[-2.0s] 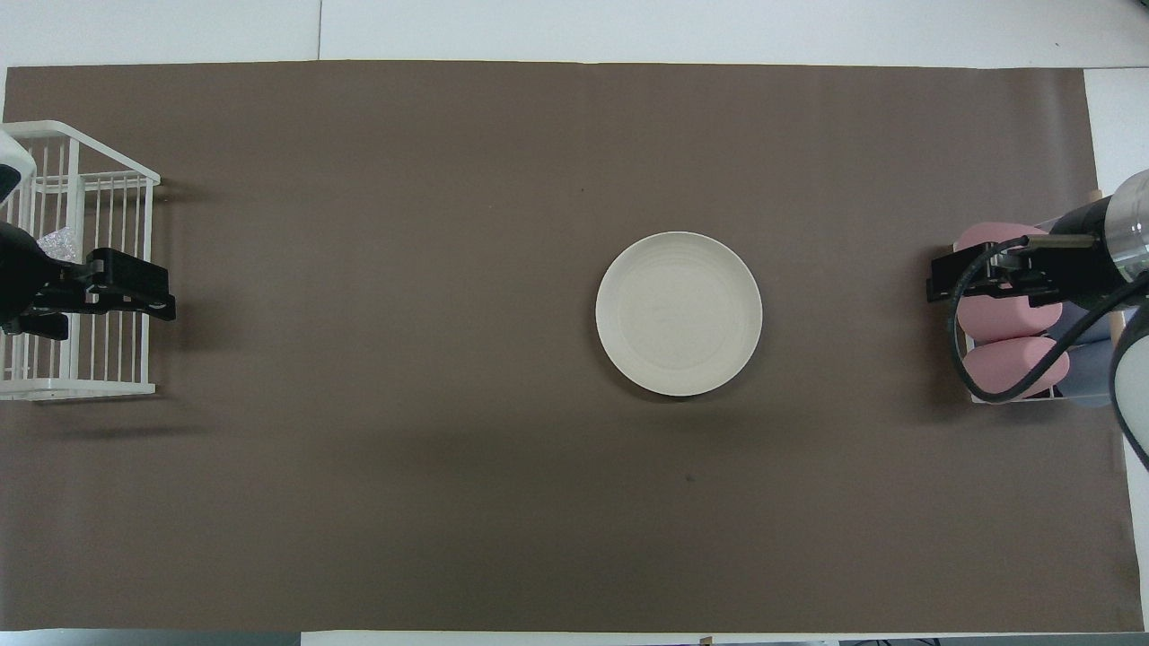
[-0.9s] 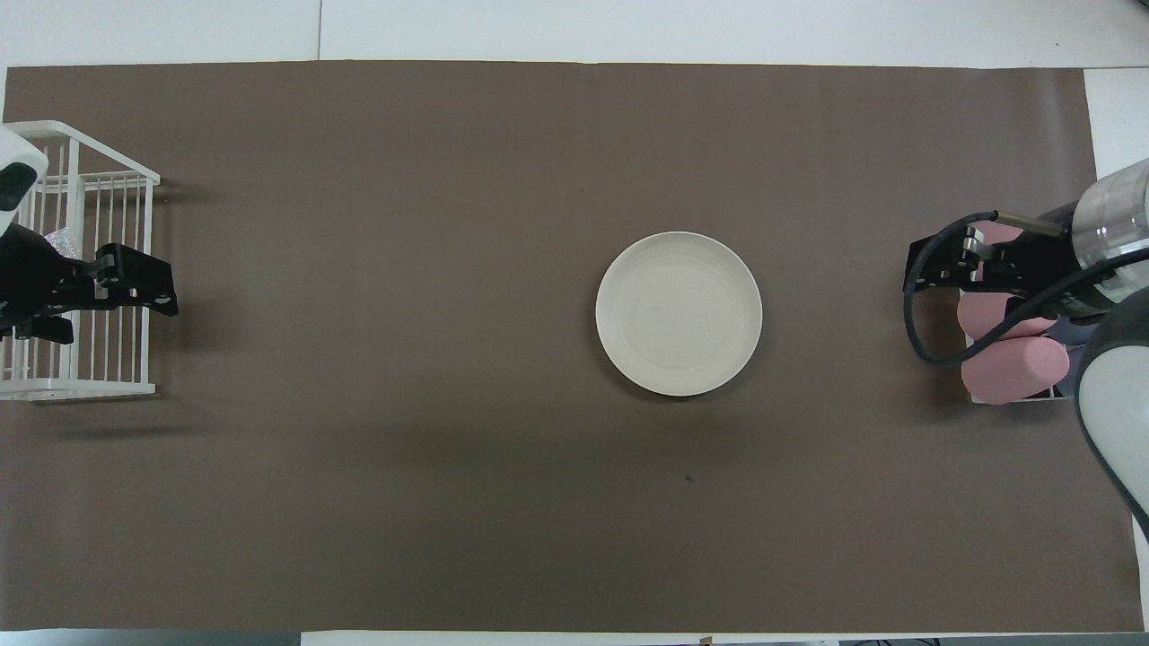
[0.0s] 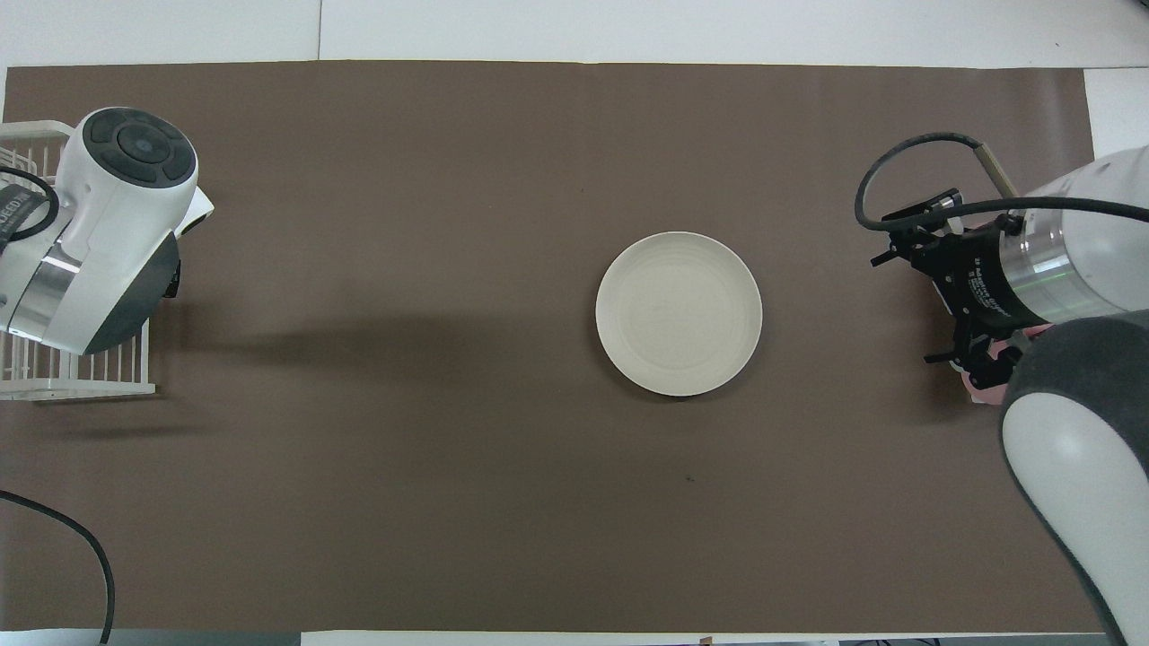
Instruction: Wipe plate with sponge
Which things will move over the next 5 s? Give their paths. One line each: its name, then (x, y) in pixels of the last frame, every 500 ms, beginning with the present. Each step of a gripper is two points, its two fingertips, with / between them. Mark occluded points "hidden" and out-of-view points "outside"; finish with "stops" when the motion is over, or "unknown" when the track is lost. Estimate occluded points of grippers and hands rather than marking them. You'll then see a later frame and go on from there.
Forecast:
silver mesh sponge: hidden hidden hidden hidden (90, 287) (179, 281) (292, 298) (420, 345) (530, 393) (533, 411) (529, 423)
robot's left gripper: (132, 295)/(34, 286) (102, 289)/(9, 277) (52, 284)/(29, 282) (43, 275)/(37, 274) (68, 265)/(62, 265) (165, 264)/(161, 266) (283, 288)/(281, 290) (400, 347)/(399, 349) (505, 410)/(504, 411) (504, 426)/(503, 427) (505, 438)/(505, 439)
robot's right gripper: (934, 348)/(883, 261) (915, 371)/(864, 284) (872, 379)/(847, 284) (821, 400)/(799, 303) (803, 409)/(781, 311) (786, 418)/(762, 320) (762, 427)/(740, 328) (713, 432)/(698, 332) (629, 468)/(624, 371) (577, 471)/(575, 376) (567, 476)/(565, 384)

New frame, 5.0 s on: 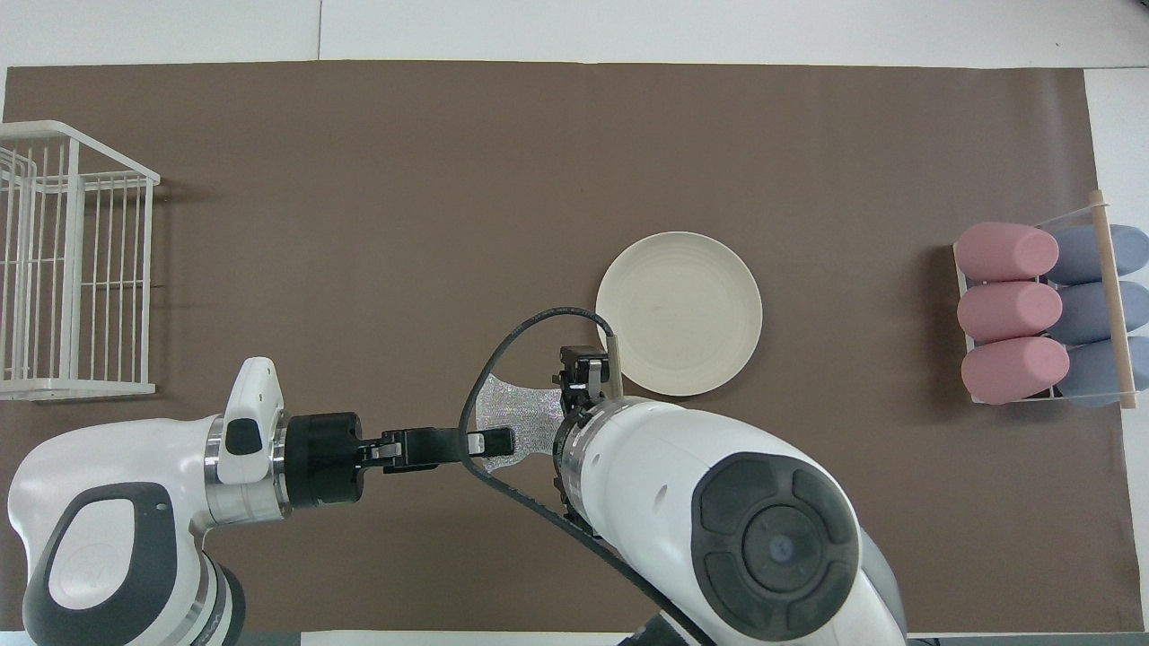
silver mesh sponge: (530, 422) (526, 431) (527, 432) (562, 413) (594, 388) (625, 364) (656, 347) (666, 339) (648, 342) (673, 328) (647, 340)
robot's left gripper: (505, 438)/(505, 438) (506, 444)/(506, 444) (507, 446)/(507, 446) (499, 468)/(490, 470) (378, 440)/(345, 454) (258, 427)/(200, 439) (155, 396)/(68, 401) (104, 351)/(6, 356) (104, 327)/(3, 331) (106, 307)/(3, 322) (114, 308)/(13, 323)
robot's right gripper: (567, 475)/(565, 383) (555, 450)/(554, 415) (556, 434)/(556, 424) (602, 402)/(601, 393) (630, 366)/(628, 358) (663, 339)/(660, 332) (677, 329)/(674, 323) (714, 313)/(711, 307) (653, 333)/(650, 327) (715, 304)/(712, 298) (662, 328)/(659, 322)

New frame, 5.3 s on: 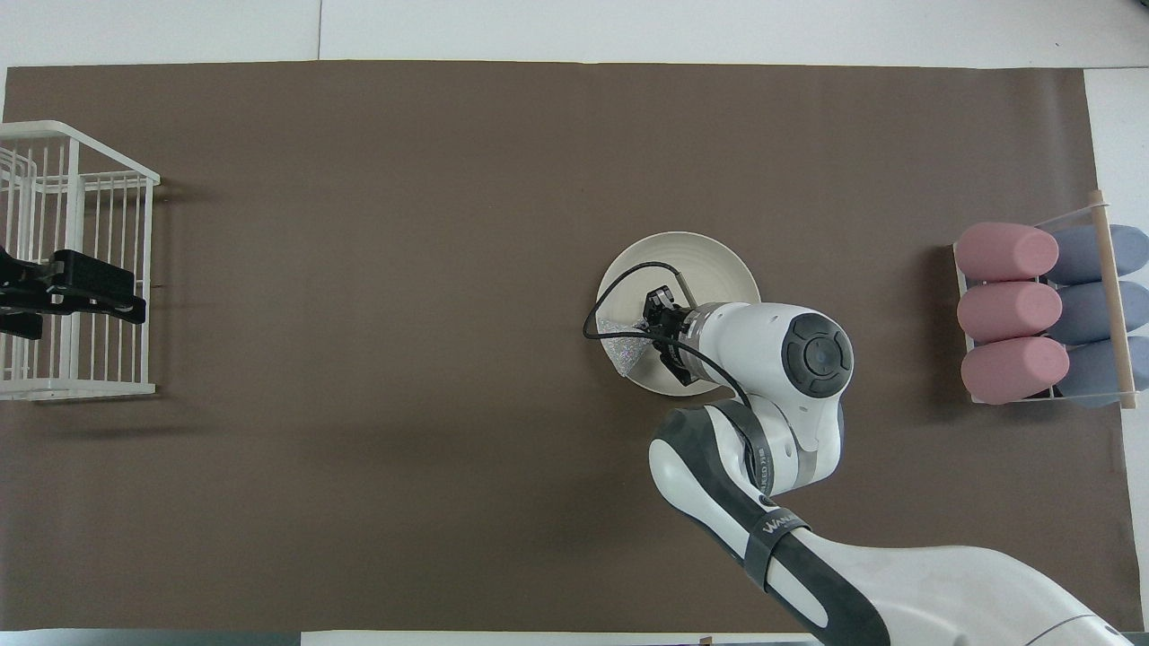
silver mesh sponge: (632, 346) (598, 319) (492, 337) (434, 354) (425, 359) (428, 359) (431, 359) (435, 362) (439, 366) (430, 370) (377, 373)
robot's left gripper: (132, 312)/(34, 328) (165, 308)/(83, 337) (270, 312)/(226, 361) (341, 302)/(318, 355) (393, 294)/(375, 347) (422, 313)/(405, 359) (426, 343)/(424, 347) (425, 343)/(423, 346) (417, 339)/(415, 343) (403, 343)/(401, 347) (328, 345)/(325, 348)
robot's right gripper: (649, 334)/(647, 328) (615, 315)/(613, 308) (507, 345)/(506, 336) (466, 377)/(465, 368) (470, 369)/(470, 360) (472, 367)/(472, 358) (474, 366)/(473, 357) (474, 365)/(474, 355) (513, 375)/(500, 321) (681, 322)/(622, 259) (928, 295)/(833, 269)

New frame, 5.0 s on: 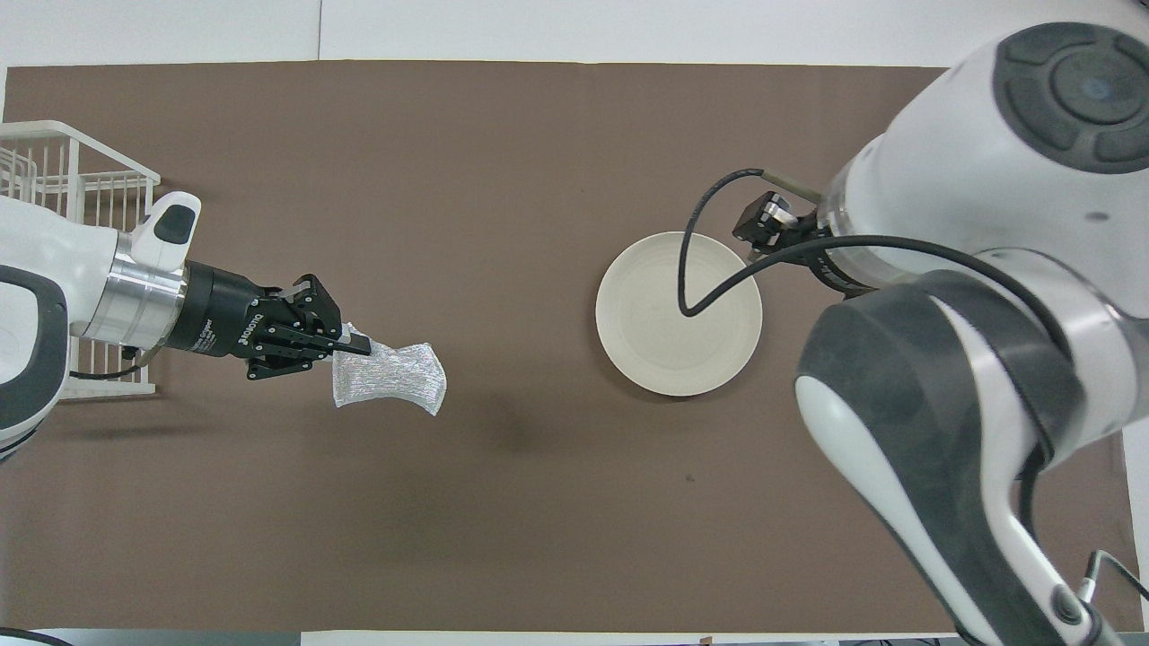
silver mesh sponge: (390, 375) (242, 353) (144, 335) (90, 323) hidden hidden hidden hidden hidden hidden (34, 298)
robot's left gripper: (336, 346)/(333, 349) (224, 319)/(219, 321) (83, 282)/(76, 283) outside outside (8, 281)/(1, 282) (15, 282)/(8, 283) (58, 267)/outside (89, 258)/(2, 286) (103, 228)/(21, 277) (98, 252)/(10, 308)
robot's right gripper: (913, 298)/(820, 267) (1018, 272)/(921, 272) (1063, 280)/(961, 286) (1087, 287)/(986, 293) (1096, 269)/(995, 273) (1093, 271)/(993, 275) stops

